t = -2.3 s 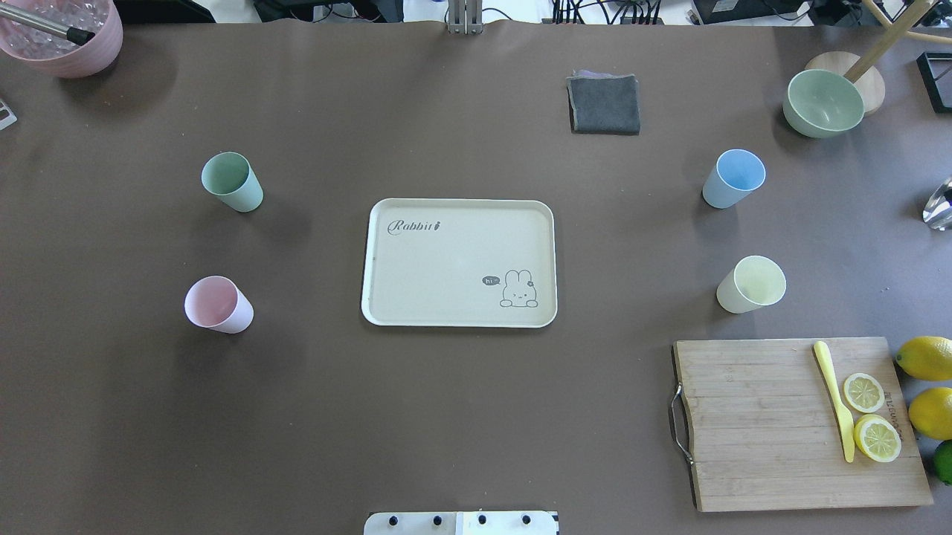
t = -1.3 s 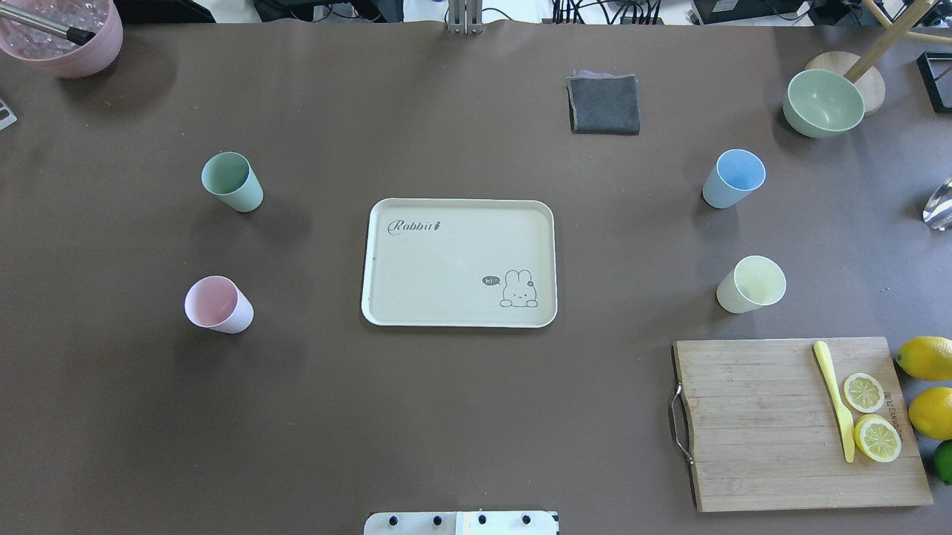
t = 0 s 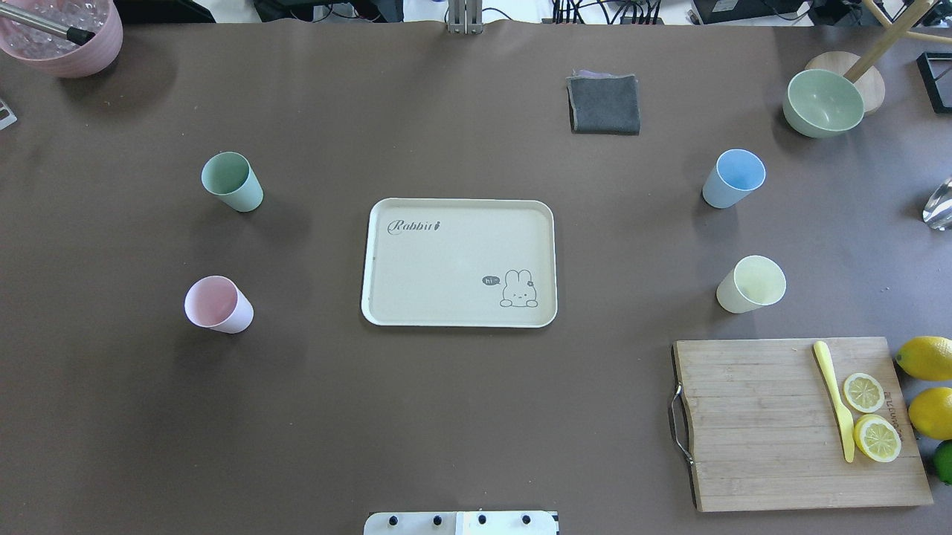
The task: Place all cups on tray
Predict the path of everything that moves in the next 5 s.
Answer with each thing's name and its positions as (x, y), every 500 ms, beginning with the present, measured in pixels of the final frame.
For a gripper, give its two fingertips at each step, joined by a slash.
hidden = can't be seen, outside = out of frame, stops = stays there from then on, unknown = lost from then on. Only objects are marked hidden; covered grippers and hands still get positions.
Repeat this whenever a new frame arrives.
pink cup: (219, 305) (219, 305) (219, 305) (219, 305) (219, 305) (219, 305) (219, 305) (219, 305) (246, 296) (318, 264) (374, 255)
pale yellow cup: (751, 284) (751, 284) (751, 284) (751, 284) (751, 284) (749, 283) (743, 283) (715, 268) (630, 262) (563, 285) (537, 282)
robot's left gripper: outside outside outside/(50, 197) (67, 245)/(131, 243) (81, 254)/(144, 252) (103, 271)/(165, 269) (145, 301)/(197, 299) (170, 308)/(200, 306) (215, 299)/(217, 299) (289, 266)/(291, 266) (353, 253)/(355, 252)
robot's right gripper: outside outside (901, 215)/outside (831, 249)/(883, 243) (778, 268)/(824, 262) (766, 283)/(805, 277) (773, 281)/(775, 281) (741, 264)/(743, 264) (658, 256)/(659, 256) (585, 287)/(587, 287) (559, 284)/(561, 284)

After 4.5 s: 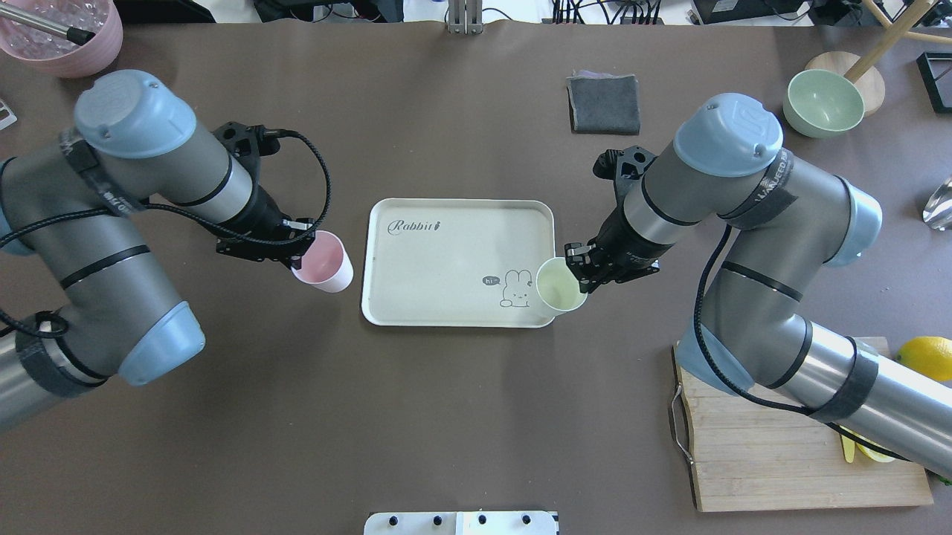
pink cup: (323, 262) (378, 255) (393, 265) (386, 267) stops
pale yellow cup: (559, 287) (536, 282) stops
blue cup: hidden (733, 178) hidden (733, 178) (733, 178) (732, 176) (731, 174) (731, 173) (724, 170) (715, 167) (654, 156)
robot's left gripper: (295, 264)/(296, 264) (355, 253)/(357, 253) (368, 265)/(370, 265) (343, 260)/(390, 253) (272, 201)/(332, 198) (225, 170)/(285, 170) (220, 169)/(280, 169) (220, 171)/(281, 171) (214, 168)/(274, 169) (159, 168)/(218, 175) (159, 169)/(215, 173)
robot's right gripper: (583, 288)/(584, 288) (558, 283)/(560, 283) (550, 267)/(576, 269) (633, 200)/(690, 206) (726, 183)/(781, 181) (741, 186)/(794, 182) (739, 167)/(791, 165) (739, 159)/(791, 157) (729, 179)/(769, 176) (730, 171)/(732, 171) (666, 160)/(668, 160)

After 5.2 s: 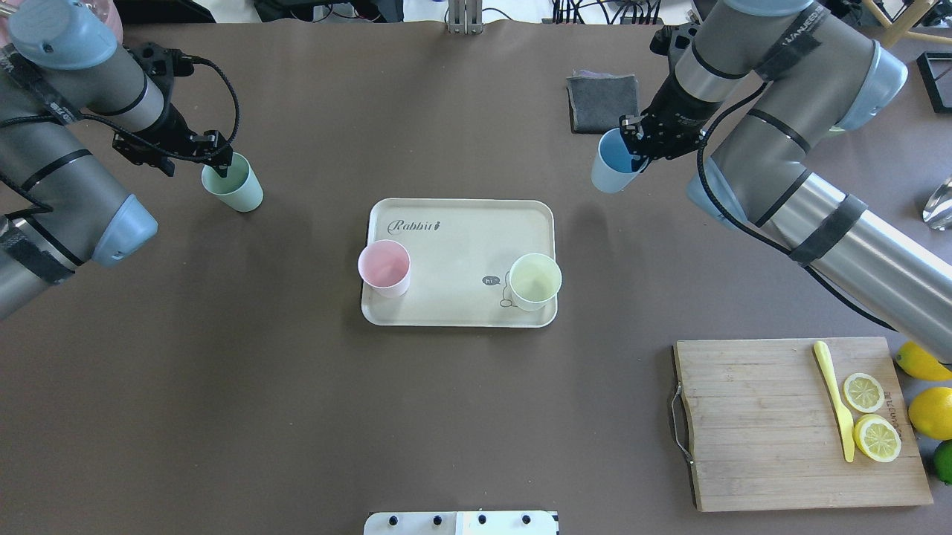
blue cup: (619, 160) (578, 179) (553, 199) (537, 220) stops
green cup: (232, 181) (232, 181) (257, 169) (319, 173) (370, 204) (386, 216) stops
robot's left gripper: (170, 170)/(224, 172) (200, 181)/(223, 181) (233, 176)/(235, 176) (295, 173)/(297, 173) (355, 211)/(357, 210) (370, 225)/(373, 225) (351, 217)/(387, 210) (252, 179)/(309, 174) (56, 141)/(119, 154) outside outside
robot's right gripper: (636, 169)/(638, 169) (593, 190)/(596, 190) (572, 206)/(574, 207) (556, 228)/(558, 228) (542, 216)/(576, 220) (588, 189)/(642, 195) (637, 174)/(691, 179) (739, 161)/(793, 160) (824, 161)/(878, 155) (877, 163)/(932, 155) (892, 165)/(948, 158)

